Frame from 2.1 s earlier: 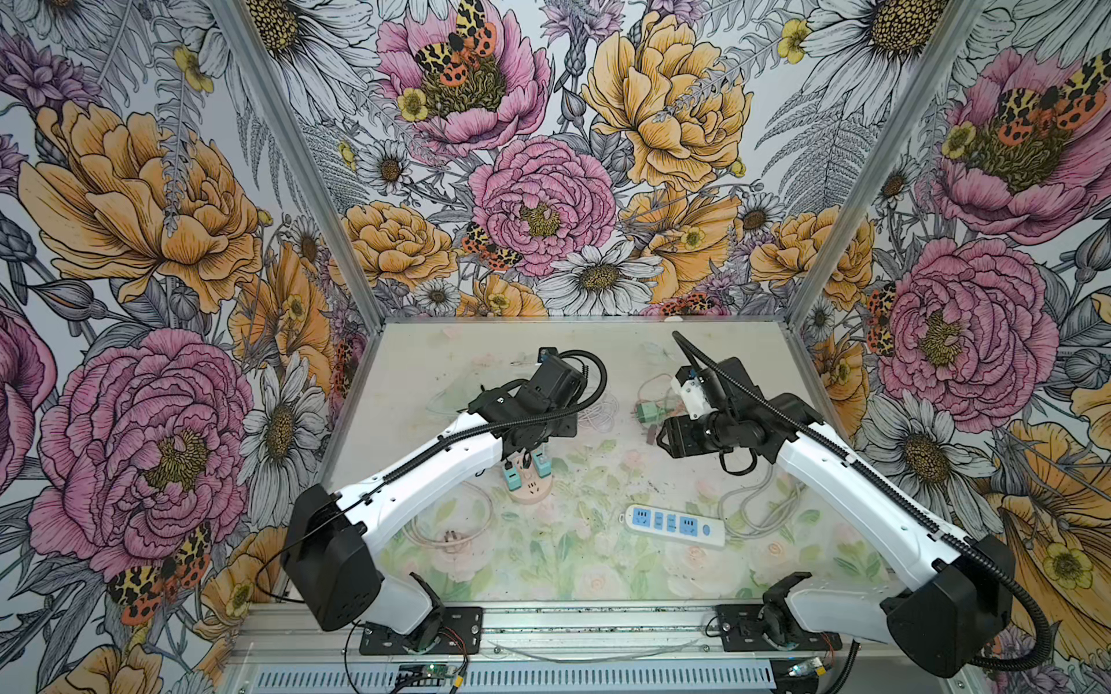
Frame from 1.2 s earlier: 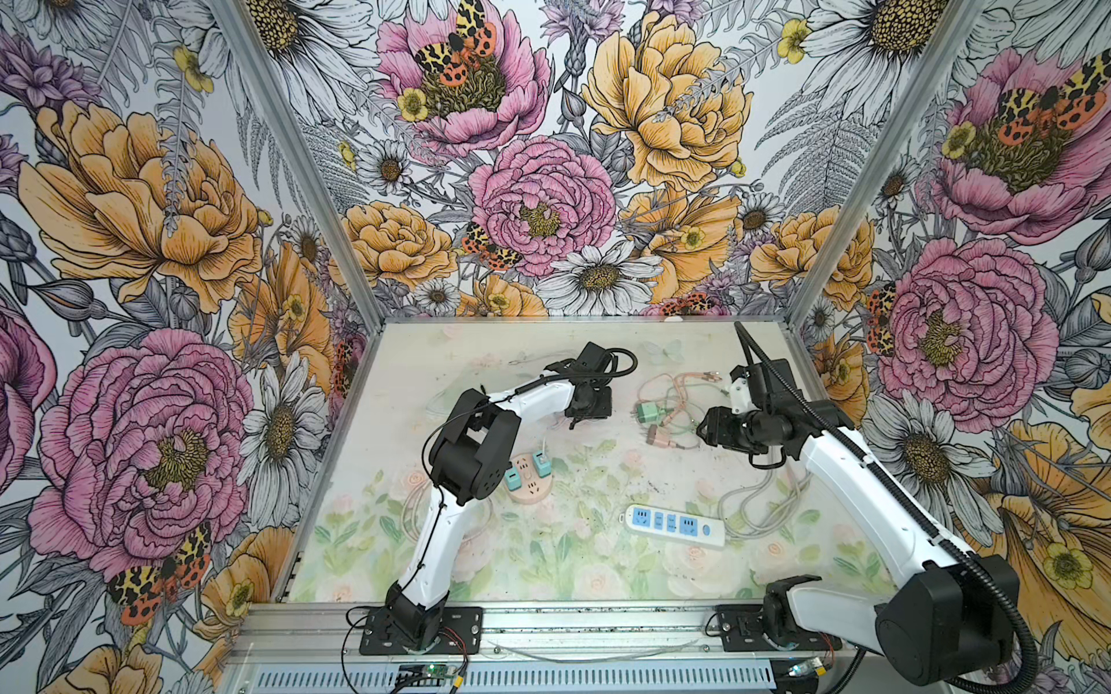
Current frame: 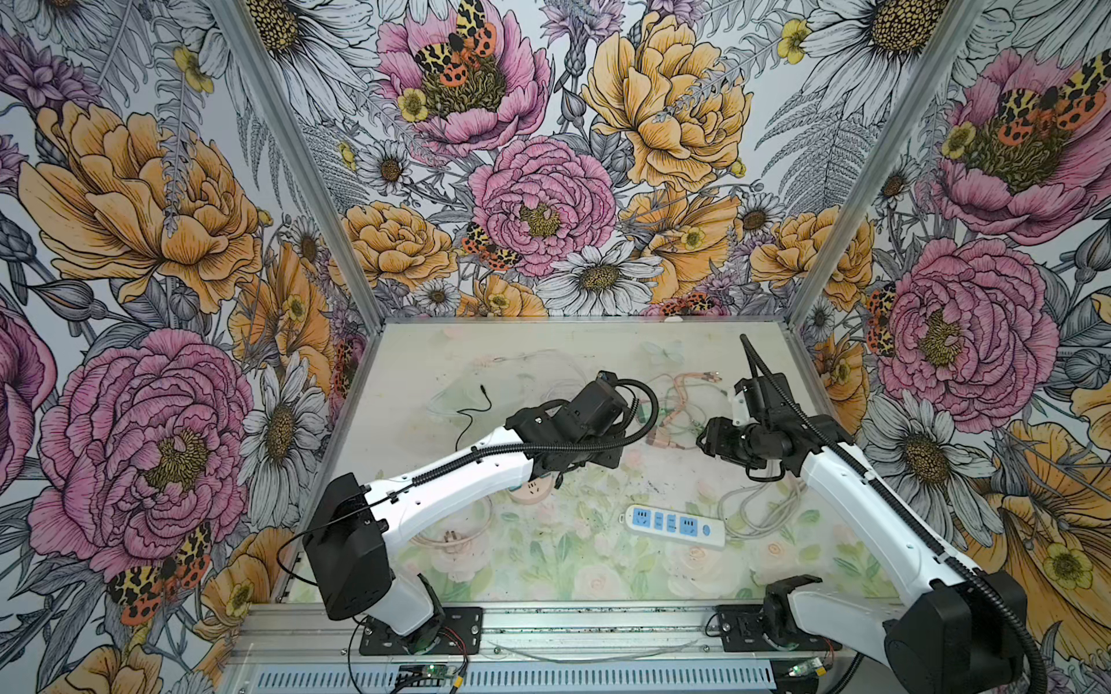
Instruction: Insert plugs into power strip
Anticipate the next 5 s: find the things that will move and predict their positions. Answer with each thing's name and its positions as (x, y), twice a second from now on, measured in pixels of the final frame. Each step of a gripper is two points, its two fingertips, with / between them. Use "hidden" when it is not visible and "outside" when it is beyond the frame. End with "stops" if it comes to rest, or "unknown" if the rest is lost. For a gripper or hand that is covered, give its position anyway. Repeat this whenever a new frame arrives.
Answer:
left gripper: (614, 463)/(608, 453) (609, 508)/(606, 496) (621, 522)/(621, 508) (618, 522)/(620, 508) (611, 514)/(611, 501) (605, 515)/(604, 502) (600, 515)/(598, 502) (597, 511)/(595, 499) stops
right gripper: (700, 449)/(698, 437) (712, 489)/(708, 477) (724, 510)/(720, 498) (745, 512)/(739, 500) (736, 505)/(731, 494) (718, 490)/(712, 479) (703, 479)/(698, 467) (705, 482)/(701, 469) (707, 484)/(703, 472) (706, 493)/(703, 481) (700, 532)/(696, 518)

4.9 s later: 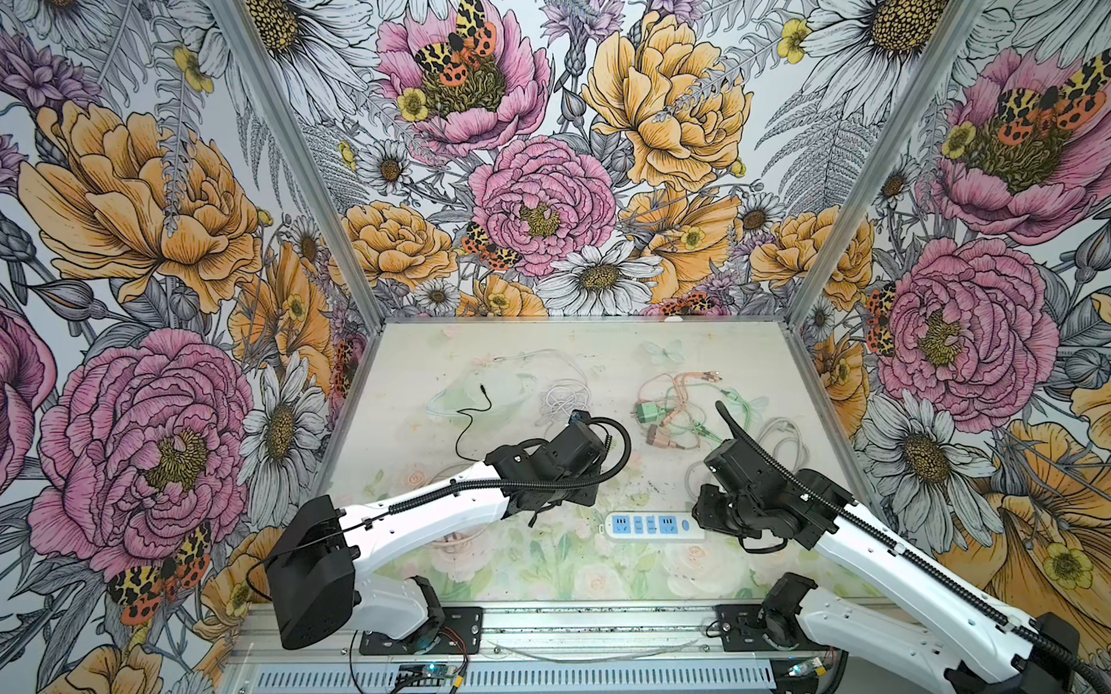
white and blue power strip: (656, 524) (656, 524) (656, 524) (653, 523) (650, 511) (648, 501) stops
left gripper: (594, 503)/(592, 491) (594, 503)/(592, 491) (595, 505)/(594, 493) (595, 502)/(594, 490) (600, 499)/(598, 486) (608, 480)/(606, 468) (621, 458)/(619, 446) (634, 440)/(632, 428) (641, 437)/(639, 424) (640, 442)/(640, 430) (636, 448)/(638, 434)
right gripper: (698, 524)/(694, 510) (708, 564)/(705, 548) (693, 571)/(689, 555) (678, 558)/(678, 539) (673, 543)/(674, 524) (675, 533)/(676, 514) (698, 497)/(699, 481) (724, 459)/(724, 445) (720, 440)/(722, 426) (703, 416)/(704, 402) (683, 407)/(684, 393)

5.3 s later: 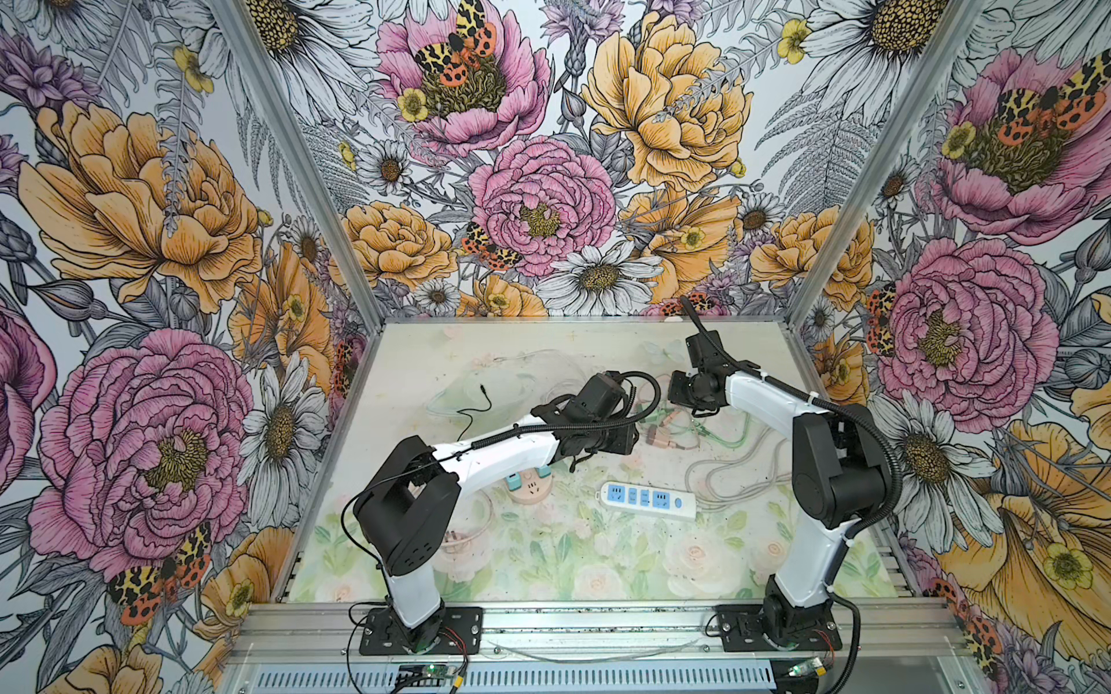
green plug with cable: (651, 413) (652, 413) (655, 414) (658, 420) (663, 426) (669, 434) (679, 449) (680, 449) stops
left gripper: (634, 451)/(637, 437) (629, 454)/(635, 438) (620, 462)/(627, 445) (625, 469)/(633, 451) (636, 464)/(645, 446) (648, 457)/(656, 438) (661, 449)/(670, 430) (659, 454)/(668, 436) (661, 452)/(671, 435) (672, 448)/(684, 430) (681, 450)/(692, 431)
right gripper: (672, 401)/(672, 387) (668, 392)/(668, 378) (665, 390)/(667, 376) (668, 383)/(671, 369) (674, 383)/(677, 368) (680, 387)/(683, 371) (686, 396)/(691, 380) (696, 407)/(700, 391) (701, 412)/(705, 397) (702, 422)/(706, 407) (705, 433)/(709, 417)

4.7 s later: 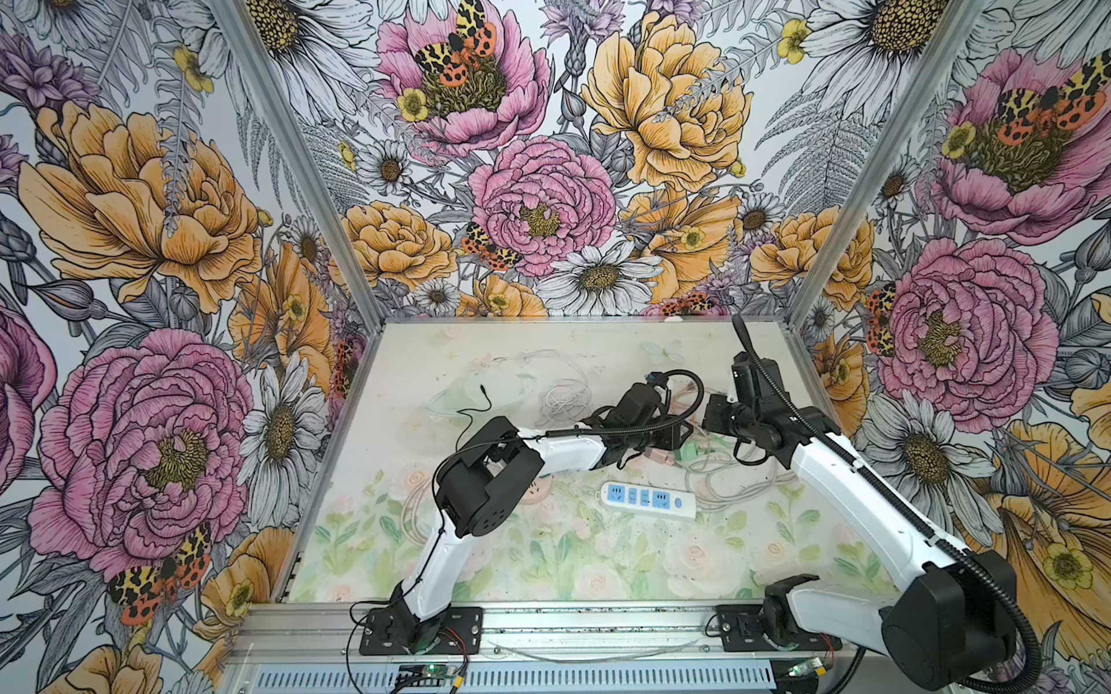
left gripper: (679, 448)/(691, 429) (682, 451)/(693, 432) (654, 431)/(663, 411) (626, 423)/(634, 399) (618, 422)/(625, 394) (617, 414)/(627, 384) (617, 406)/(628, 375) stops
right gripper: (703, 429)/(706, 413) (707, 436)/(710, 420) (711, 445)/(715, 431) (716, 450)/(720, 436) (713, 446)/(715, 432) (698, 432)/(699, 418) (684, 418)/(682, 404) (679, 412)/(675, 398) (687, 417)/(682, 403) (680, 411)/(675, 396) (677, 406)/(673, 390)

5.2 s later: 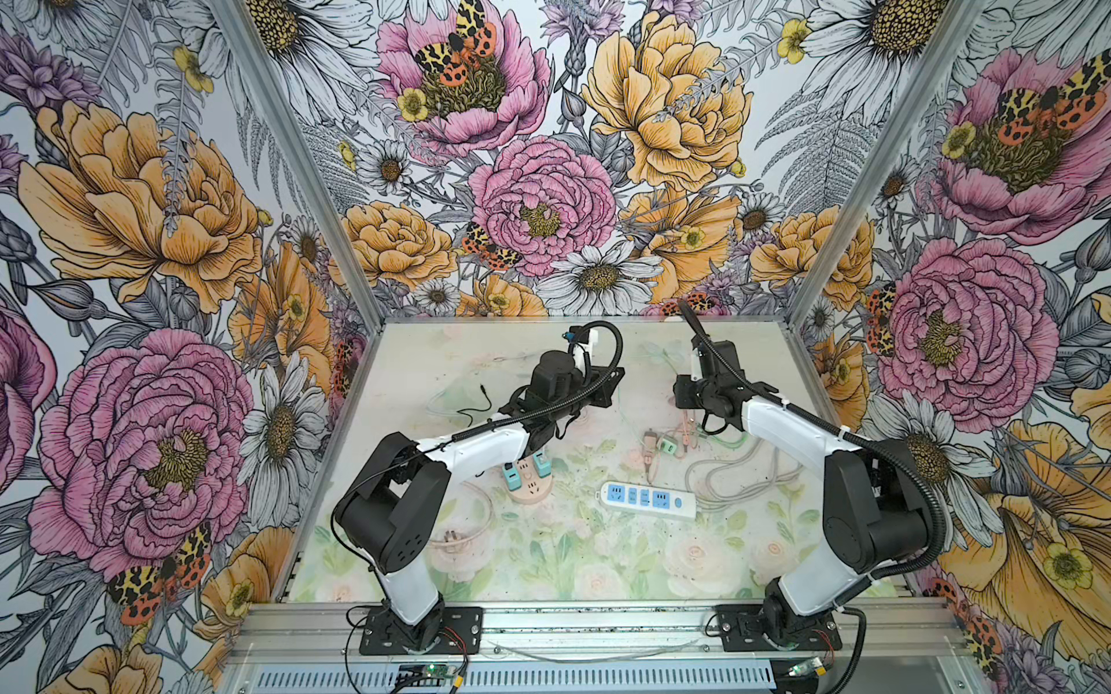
left gripper: (609, 404)/(625, 371) (608, 409)/(624, 376) (611, 407)/(627, 376) (623, 398)/(635, 381) (604, 397)/(616, 381) (608, 396)/(618, 381) (642, 400)/(652, 386) (652, 389)/(662, 371) (647, 378)/(656, 357) (628, 357)/(637, 328) (628, 362)/(638, 336)
right gripper: (679, 404)/(675, 389) (684, 387)/(684, 371) (689, 357)/(689, 339) (677, 349)/(676, 330) (679, 355)/(677, 336) (682, 364)/(680, 345) (683, 369)/(683, 349) (681, 374)/(680, 355) (683, 389)/(681, 370) (687, 409)/(684, 392) (685, 418)/(681, 402)

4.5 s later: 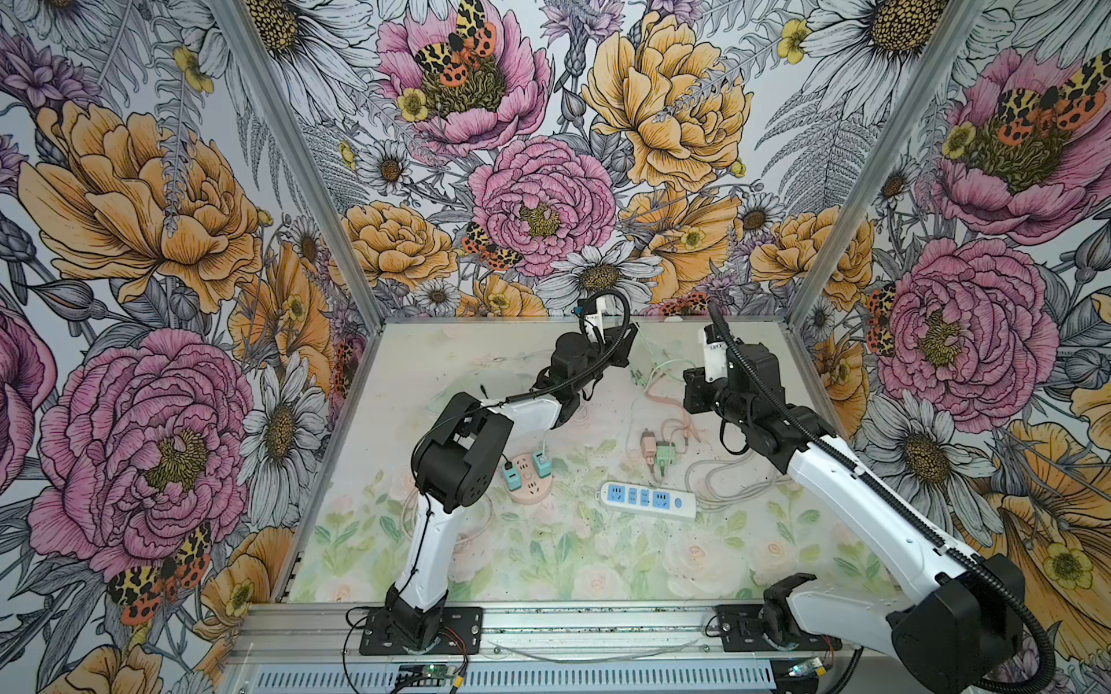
left gripper: (628, 357)/(637, 328) (628, 362)/(638, 336) (627, 368)/(639, 344) (619, 377)/(630, 356) (610, 384)/(620, 362) (606, 390)/(615, 367) (614, 401)/(619, 382) (605, 419)/(607, 404) (603, 423)/(604, 408) (612, 416)/(613, 400) (605, 403)/(605, 387)
right gripper: (687, 409)/(684, 392) (685, 418)/(681, 402) (682, 427)/(678, 411) (675, 435)/(673, 420) (666, 441)/(664, 425) (657, 442)/(655, 426) (653, 431)/(653, 416) (656, 419)/(655, 404) (656, 407)/(657, 393) stops

